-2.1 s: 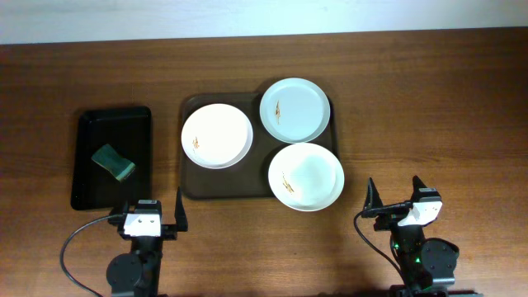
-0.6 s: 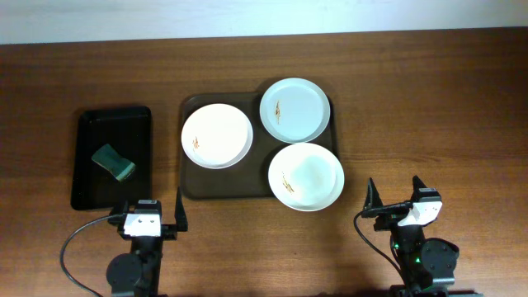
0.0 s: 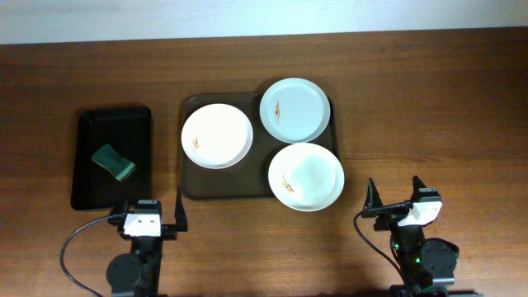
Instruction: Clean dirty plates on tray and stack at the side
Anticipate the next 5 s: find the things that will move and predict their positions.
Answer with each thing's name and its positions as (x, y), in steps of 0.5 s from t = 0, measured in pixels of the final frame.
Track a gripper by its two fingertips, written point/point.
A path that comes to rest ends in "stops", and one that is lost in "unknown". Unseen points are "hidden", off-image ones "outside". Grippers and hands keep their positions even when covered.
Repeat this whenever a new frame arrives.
robot's left gripper: (133, 188)/(178, 189) (132, 188)/(178, 189) (126, 181)/(174, 183) (124, 152)/(173, 157) (139, 112)/(183, 118) (142, 107)/(184, 112) (91, 132)/(131, 115) (98, 136)/(136, 119) (107, 156)/(137, 139) (105, 172)/(121, 159) (107, 168)/(119, 157)
robot's right gripper: (371, 179)/(413, 177) (371, 179)/(413, 177) (371, 178)/(413, 174) (374, 164)/(420, 155) (359, 115)/(399, 114) (295, 88)/(330, 91) (243, 128)/(260, 127) (243, 133)/(254, 133) (249, 137)/(249, 137) stops

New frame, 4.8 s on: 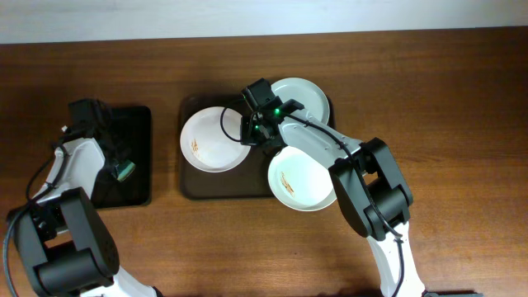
pale pink plate: (215, 139) (215, 139) (215, 139) (214, 142) (214, 144) (216, 147) (216, 142) (217, 150) (215, 148) (214, 144) (215, 141)
green sponge: (113, 163) (114, 164) (118, 156) (131, 141) (181, 129) (195, 153) (198, 144) (201, 156) (194, 153) (200, 143) (212, 134)
robot's left gripper: (106, 169)/(120, 157) (110, 169)/(122, 159) (120, 150)/(120, 150) (121, 139)/(121, 139) (186, 116)/(186, 116) (198, 153)/(198, 153) (198, 138)/(198, 138) (211, 144)/(211, 144) (197, 150)/(197, 150) (199, 139)/(199, 139) (218, 135)/(218, 135)

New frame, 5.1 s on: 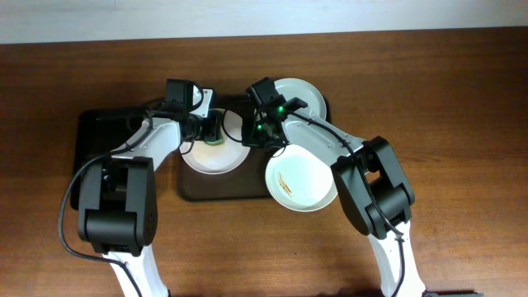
pale pink plate: (215, 141) (214, 154) (213, 144) (210, 148) (217, 144) (241, 122) (250, 104) (250, 101) (235, 123) (257, 105) (383, 120)
green sponge: (214, 132) (192, 158) (212, 144) (191, 162) (182, 121) (179, 118) (178, 116) (168, 119) (144, 127) (158, 125) (175, 118)
robot's left gripper: (216, 127)/(216, 127) (196, 156)/(196, 156) (211, 140)/(211, 140) (184, 157)/(184, 157) (180, 115)/(180, 115) (179, 110)/(179, 110) (180, 109)/(180, 109) (180, 109)/(180, 109) (168, 117)/(168, 117) (158, 122)/(158, 122) (176, 115)/(176, 115)
robot's right gripper: (248, 141)/(248, 141) (246, 143)/(246, 143) (247, 141)/(247, 141) (244, 144)/(244, 144) (246, 145)/(246, 145) (279, 115)/(279, 115) (275, 102)/(275, 102) (278, 98)/(278, 98) (264, 114)/(264, 113) (287, 106)/(287, 106) (422, 157)/(423, 157)

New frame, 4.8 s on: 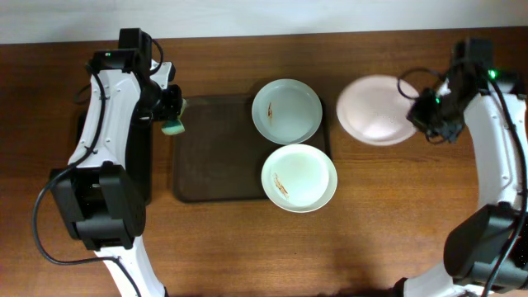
pale pink plate: (378, 110) (391, 136) (397, 146) stops
greenish white plate: (299, 178) (299, 178) (299, 178) (299, 178) (286, 174) (263, 166) (239, 158) (230, 155) (228, 156) (226, 157) (223, 165)
light blue plate: (287, 111) (287, 111) (287, 111) (287, 111) (287, 109) (286, 106) (285, 102) stops
green sponge: (175, 119) (175, 117) (175, 116) (175, 116) (175, 116) (175, 116) (175, 116) (175, 114) (177, 120) (208, 138) (206, 160)
robot's left gripper: (176, 117)/(176, 117) (176, 114)/(176, 114) (176, 113)/(176, 113) (176, 113)/(176, 113) (176, 113)/(176, 113) (176, 112)/(176, 112) (176, 112)/(176, 112) (176, 111)/(176, 111) (178, 114)/(178, 114) (215, 133)/(215, 133) (210, 158)/(210, 158)
robot's right gripper: (415, 126)/(415, 126) (427, 160)/(427, 160) (379, 148)/(396, 160) (324, 177)/(340, 184) (332, 175)/(337, 176) (307, 167)/(307, 167) (262, 161)/(266, 163) (261, 152)/(273, 153) (261, 158)/(261, 158) stops

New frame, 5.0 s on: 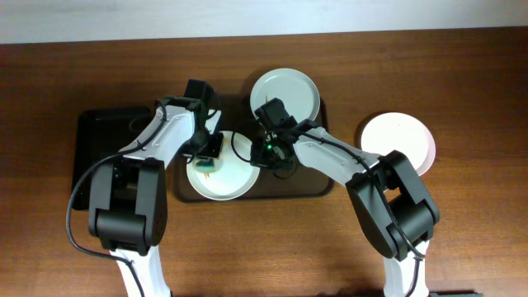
greenish white plate: (223, 165) (230, 151) (224, 146) (225, 149) (224, 155) (224, 154) (219, 160) (221, 154) (219, 164) stops
green sponge: (206, 160) (216, 158) (205, 147) (215, 140) (219, 150) (224, 156) (196, 154) (224, 148) (194, 164) stops
robot's left gripper: (210, 158)/(210, 158) (223, 153)/(223, 153) (201, 137)/(201, 137) (236, 134)/(236, 134) (201, 154)/(201, 154) (232, 151)/(232, 151) (198, 151)/(198, 151) (230, 146)/(230, 146) (196, 162)/(196, 162) (228, 139)/(228, 139) (193, 161)/(193, 161)

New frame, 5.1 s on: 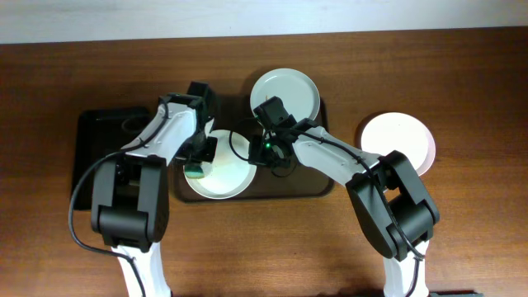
greenish white plate: (220, 164) (221, 157) (227, 160) (270, 132) (296, 114) (313, 118) (354, 127) (395, 137) (398, 142) (389, 142) (389, 142)
green sponge: (195, 167) (214, 129) (193, 111) stops
robot's left gripper: (198, 164)/(198, 164) (218, 129)/(218, 129) (197, 108)/(197, 108) stops
robot's right gripper: (255, 159)/(255, 159) (257, 158)/(257, 158) (262, 161)/(262, 161) (313, 129)/(313, 129) (314, 118)/(315, 118) (315, 120)/(316, 120) (330, 129)/(330, 129) (454, 148)/(454, 148) (437, 158)/(437, 158) (406, 136)/(426, 149) (300, 117)/(317, 125)

